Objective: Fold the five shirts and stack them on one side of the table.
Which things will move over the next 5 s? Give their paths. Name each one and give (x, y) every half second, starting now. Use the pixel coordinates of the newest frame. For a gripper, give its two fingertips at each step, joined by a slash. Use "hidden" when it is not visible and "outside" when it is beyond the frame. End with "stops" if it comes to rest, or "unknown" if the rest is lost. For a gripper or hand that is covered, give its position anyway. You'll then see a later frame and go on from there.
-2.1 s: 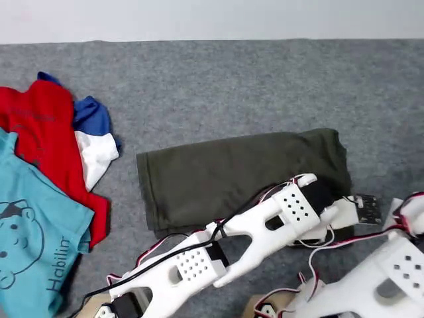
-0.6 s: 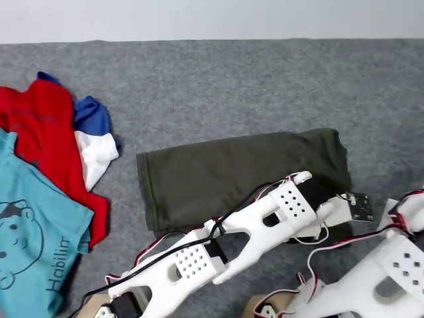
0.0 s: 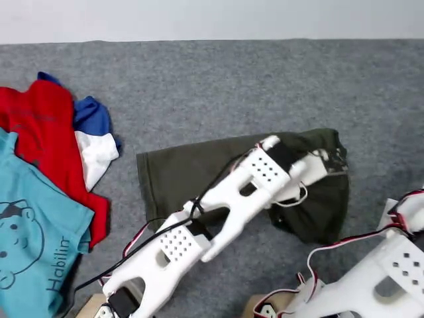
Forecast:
left gripper: (286, 196)/(283, 191) (287, 197)/(284, 192) (301, 211)/(295, 200) (309, 219)/(305, 211) (305, 202)/(301, 195) (280, 174)/(275, 169) (264, 163)/(259, 159) (257, 158)/(247, 151) (263, 163)/(251, 152) (271, 170)/(261, 159) (276, 175)/(269, 167)
right gripper: (401, 254)/(392, 248) (401, 254)/(392, 248) (401, 253)/(391, 248) (397, 252)/(388, 246) (397, 252)/(388, 246) (397, 252)/(388, 246) (395, 251)/(385, 246) (393, 251)/(382, 245) (389, 248)/(379, 243) (387, 245)/(376, 241) (386, 245)/(375, 241)

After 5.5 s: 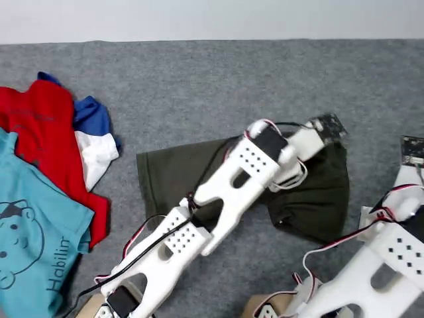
left gripper: (282, 180)/(276, 174) (272, 171)/(265, 164) (271, 170)/(264, 162) (272, 168)/(262, 158) (202, 133)/(190, 128) (133, 129)/(120, 127) (97, 138)/(85, 139) (90, 141)/(77, 142) (88, 142)/(75, 143) stops
right gripper: (384, 244)/(374, 240) (382, 243)/(371, 239) (379, 240)/(368, 237) (377, 234)/(365, 232) (363, 226)/(347, 225) (334, 218)/(316, 220) (325, 222)/(306, 227) (324, 225)/(310, 231) (325, 228)/(315, 233) (333, 233)/(326, 237) (344, 235)/(336, 239)

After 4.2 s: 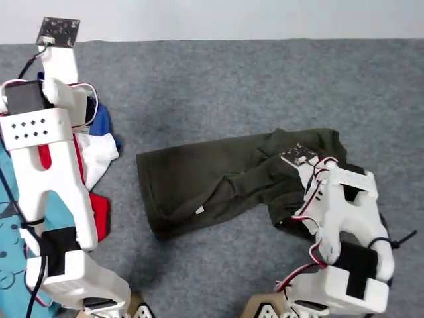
dark olive green shirt: (246, 182) (249, 185) (250, 187) stops
left gripper: (87, 142)/(74, 144) (87, 142)/(74, 144) (87, 142)/(74, 144) (100, 142)/(87, 142) (105, 141)/(92, 141) (101, 141)/(88, 141) (103, 141)/(90, 141) (108, 141)/(96, 141) (114, 142)/(101, 141) stops
right gripper: (325, 229)/(317, 234) (338, 235)/(331, 238) (348, 235)/(339, 239) (340, 210)/(327, 215) (330, 190)/(318, 195) (326, 186)/(319, 190) (330, 191)/(322, 195) (322, 189)/(315, 193) (315, 187)/(308, 190) (316, 185)/(310, 189) (330, 188)/(324, 191)

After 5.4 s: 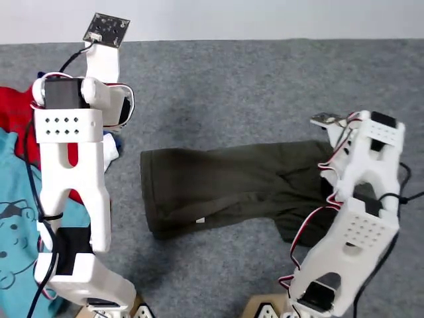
left gripper: (117, 142)/(105, 140) (123, 141)/(111, 139) (193, 170)/(184, 164) (224, 192)/(217, 187) (238, 217)/(232, 212) (225, 219)/(219, 215) (207, 216)/(201, 213) (193, 212)/(186, 210) (193, 208)/(186, 205) (173, 202)/(166, 200) (153, 198)/(145, 196)
right gripper: (340, 198)/(333, 201) (334, 187)/(327, 191) (333, 185)/(325, 189) (368, 183)/(360, 186) (375, 183)/(366, 185) (375, 183)/(366, 185) (375, 183)/(366, 185) (376, 183)/(367, 186) (378, 184)/(369, 187) (364, 225)/(352, 229) (363, 241)/(346, 247)

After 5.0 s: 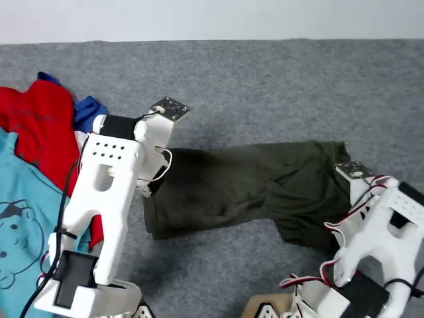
left gripper: (153, 198)/(145, 196) (152, 204)/(144, 201) (152, 204)/(144, 201) (152, 205)/(144, 201) (152, 205)/(144, 201) (152, 205)/(144, 201) (152, 205)/(144, 201) (151, 206)/(144, 202) (150, 209)/(143, 206) stops
right gripper: (363, 241)/(346, 247) (353, 244)/(335, 251) (346, 245)/(332, 251) (339, 247)/(330, 252) (335, 241)/(328, 245) (331, 231)/(324, 234) (323, 209)/(317, 213) (325, 182)/(318, 186) (323, 170)/(315, 174) (330, 176)/(315, 182) (324, 196)/(308, 203)

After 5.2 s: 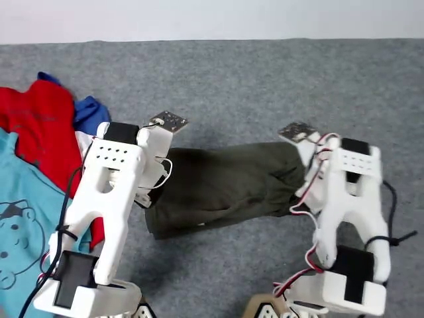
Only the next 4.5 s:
left gripper: (150, 209)/(143, 206) (150, 209)/(143, 206) (150, 209)/(143, 206) (150, 209)/(143, 206) (150, 209)/(143, 206) (150, 209)/(143, 206) (150, 209)/(143, 206) (150, 209)/(143, 206) (152, 205)/(144, 203) (154, 200)/(146, 197)
right gripper: (321, 205)/(305, 211) (295, 203)/(284, 208) (310, 186)/(299, 190) (326, 168)/(314, 173) (336, 196)/(325, 201) (322, 201)/(314, 204) (321, 186)/(313, 190) (320, 180)/(310, 185) (311, 176)/(299, 180) (295, 170)/(282, 175)

